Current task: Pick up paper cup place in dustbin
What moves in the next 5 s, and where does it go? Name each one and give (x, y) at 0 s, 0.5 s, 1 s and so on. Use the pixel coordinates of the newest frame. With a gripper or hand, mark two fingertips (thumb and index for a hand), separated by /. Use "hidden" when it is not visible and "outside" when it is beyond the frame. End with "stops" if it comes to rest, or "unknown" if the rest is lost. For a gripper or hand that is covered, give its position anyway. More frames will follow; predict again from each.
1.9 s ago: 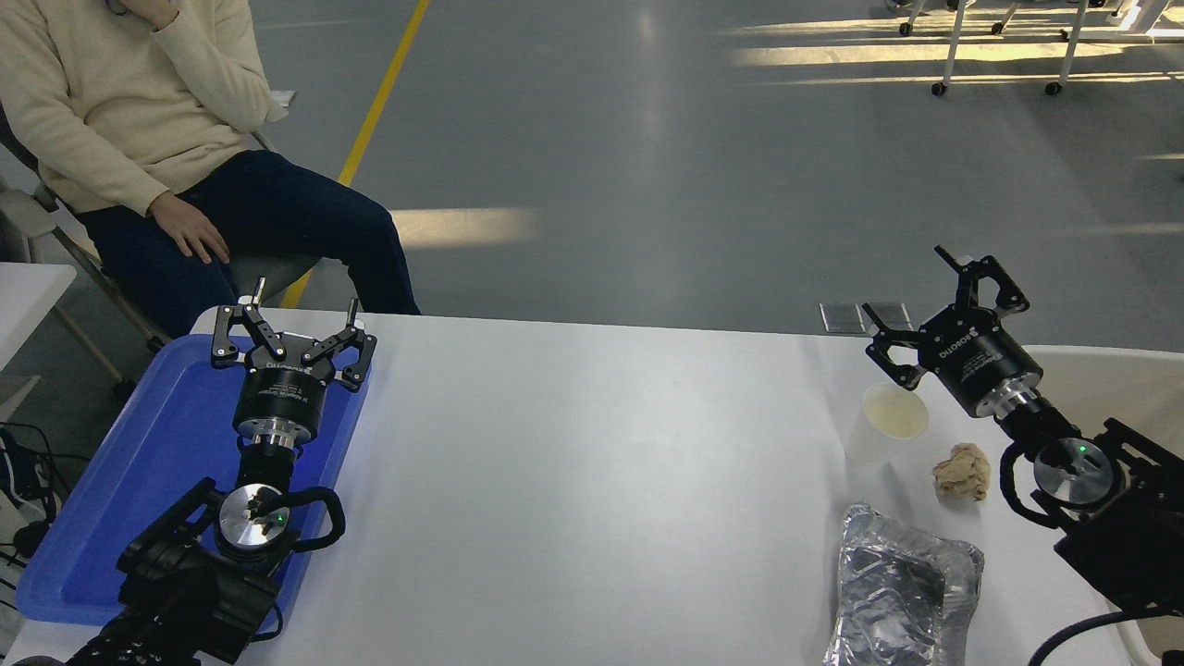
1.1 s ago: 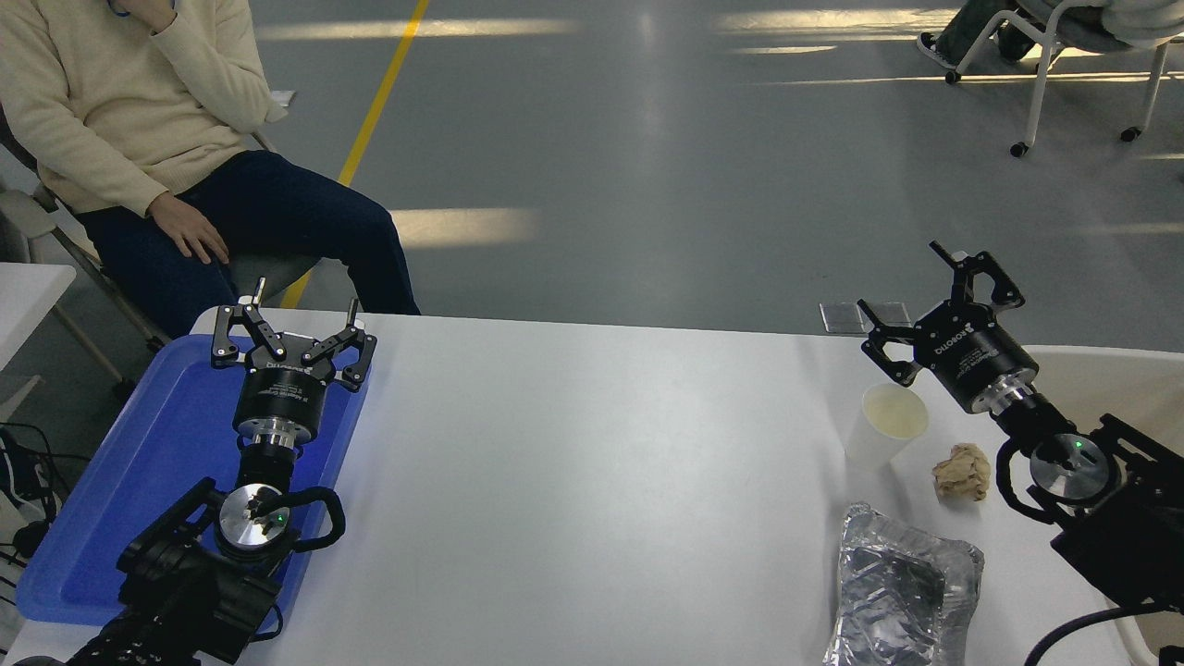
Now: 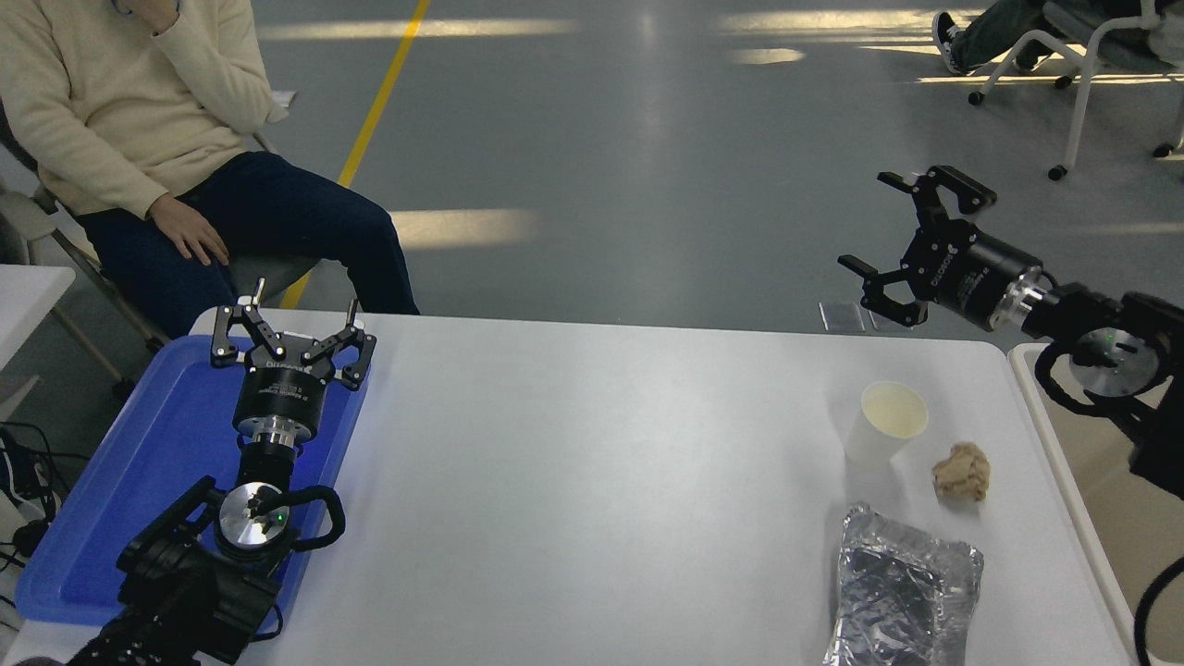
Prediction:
robot's right gripper: (877, 181)/(842, 257) (832, 222)/(840, 298) (807, 298)/(858, 348) (809, 386)/(881, 403) (854, 460)/(932, 457) (891, 476)/(974, 473) (893, 454)/(982, 456) (904, 445)/(995, 448) (913, 382)/(1004, 378) (920, 308)/(1004, 298) (928, 345)/(1006, 333)

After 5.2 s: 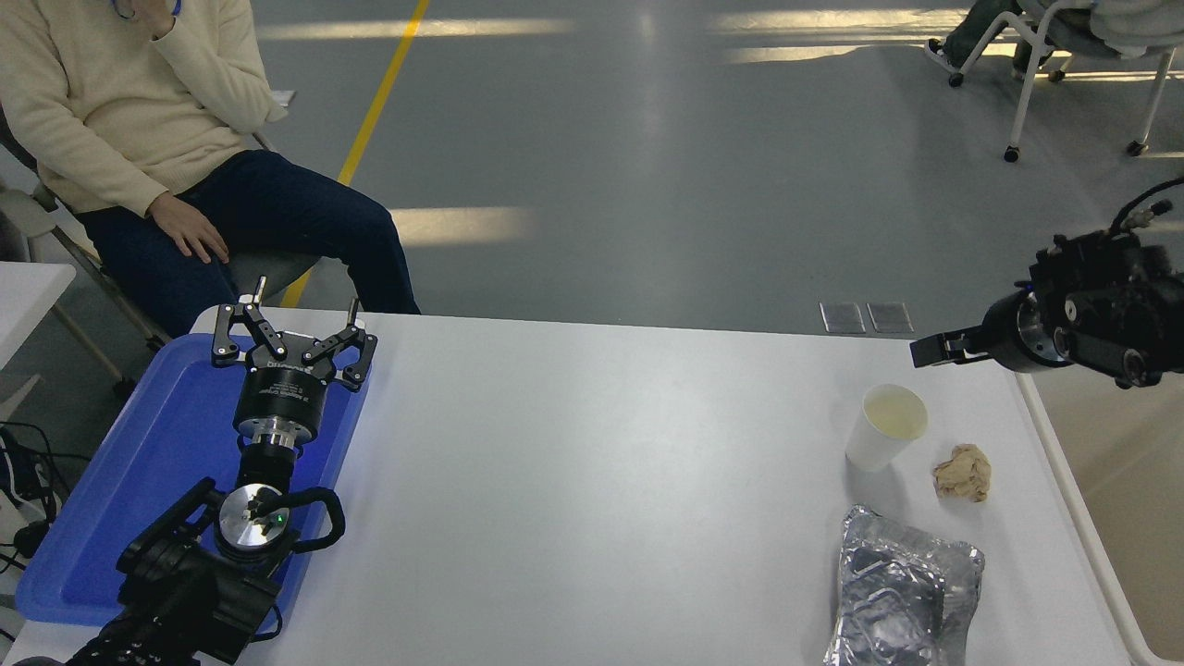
white paper cup: (886, 426) (886, 426) (886, 426) (886, 426) (888, 426) (886, 411) (872, 374) (900, 310) (930, 263) (968, 238) (1083, 239)
robot's right gripper: (926, 358)/(1002, 348) (906, 389)/(979, 381) (896, 415)/(962, 409) (897, 423)/(950, 419) (919, 424)/(919, 424) (911, 406)/(911, 406) (887, 366)/(887, 366) (921, 309)/(921, 309) (961, 243)/(961, 243) (994, 223)/(994, 223) (1101, 226)/(1101, 226)

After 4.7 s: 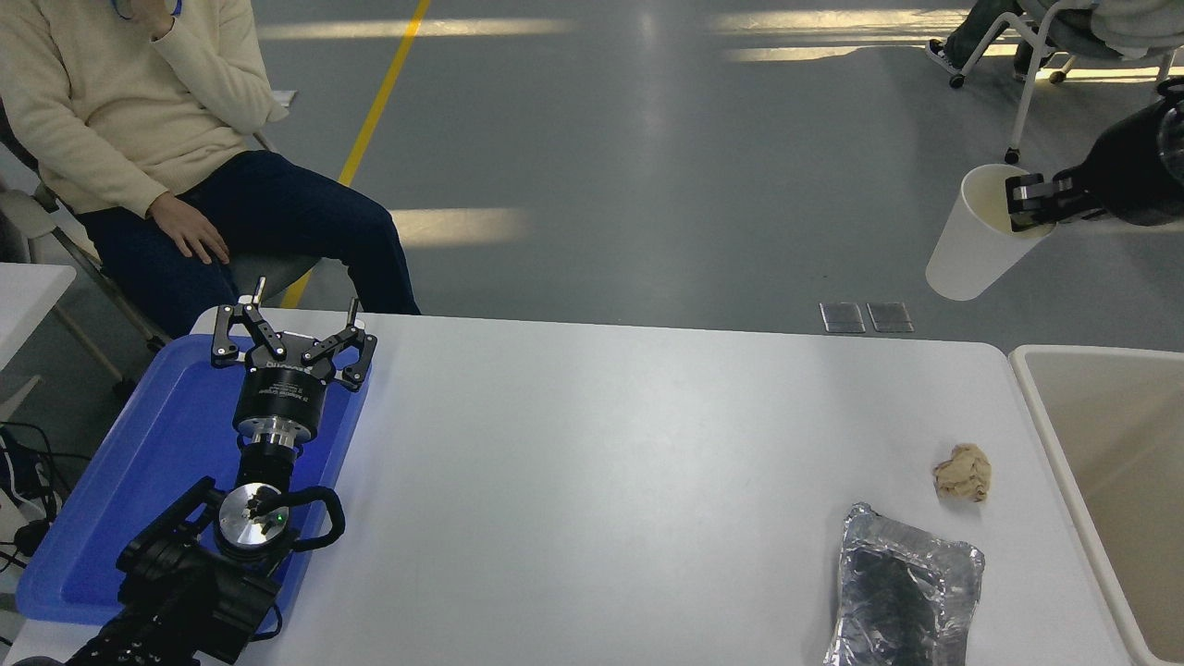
white paper cup: (986, 233) (1149, 242) hidden hidden hidden hidden (1147, 501) hidden hidden hidden hidden
right hand: outside (85, 2)/(68, 9) (83, 1)/(66, 5) (75, 0)/(55, 4) (90, 0)/(72, 5) (104, 2)/(90, 11) (102, 9)/(90, 24) (109, 15)/(99, 34) (108, 2)/(98, 10) (101, 2)/(87, 10) (117, 1)/(105, 7)
robot's right gripper: (1021, 219)/(1021, 219) outside outside outside outside outside outside (1130, 454)/outside (1088, 335)/(1149, 385) (991, 214)/(1016, 278) (947, 126)/(923, 207)

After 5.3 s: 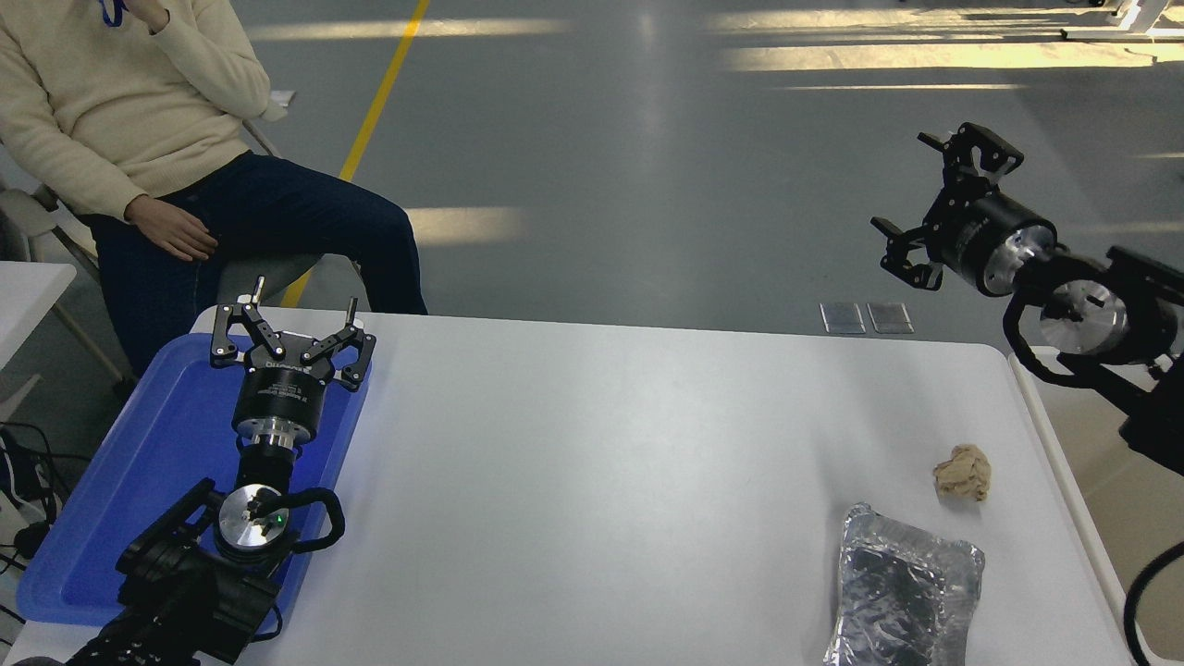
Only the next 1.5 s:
robot's right gripper: (923, 139)/(883, 217) (898, 187)/(838, 251) (903, 224)/(837, 277) (905, 240)/(837, 289)

